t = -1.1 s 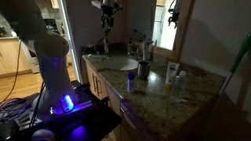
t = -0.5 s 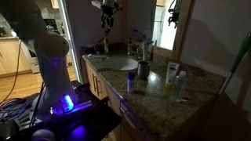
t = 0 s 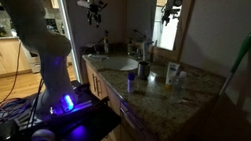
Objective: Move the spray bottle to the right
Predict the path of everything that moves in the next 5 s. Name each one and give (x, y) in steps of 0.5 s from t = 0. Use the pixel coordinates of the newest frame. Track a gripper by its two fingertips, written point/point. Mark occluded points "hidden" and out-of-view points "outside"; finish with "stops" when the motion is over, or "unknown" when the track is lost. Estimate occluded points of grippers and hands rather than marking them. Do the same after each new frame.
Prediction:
spray bottle with orange collar: (106, 45) (106, 45) (106, 45) (106, 45) (106, 45) (106, 45) (106, 45) (106, 45) (106, 41) (113, 33) (119, 32)
black two-finger gripper: (90, 25)/(98, 27) (94, 30)/(102, 32) (98, 34)/(106, 35) (98, 30)/(106, 33) (101, 34)/(107, 36) (104, 38)/(108, 40) (105, 38)/(108, 40) (105, 38)/(107, 39) (105, 34)/(107, 34) (111, 25)/(114, 26) (118, 23)/(121, 23)

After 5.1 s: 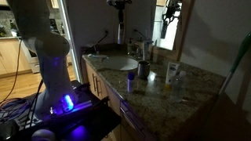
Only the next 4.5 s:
spray bottle with orange collar: (121, 32) (137, 37) (153, 42) (157, 48) (164, 57) (173, 62) (179, 62) (182, 68) (184, 72) (185, 73)
black two-finger gripper: (120, 22)/(122, 22) (135, 27)/(138, 27) (151, 32)/(154, 31) (156, 38)/(159, 37) (162, 46)/(167, 46) (171, 51)/(178, 50) (177, 50)/(185, 49) (178, 57)/(189, 56) (179, 61)/(192, 59) (180, 62)/(194, 61)

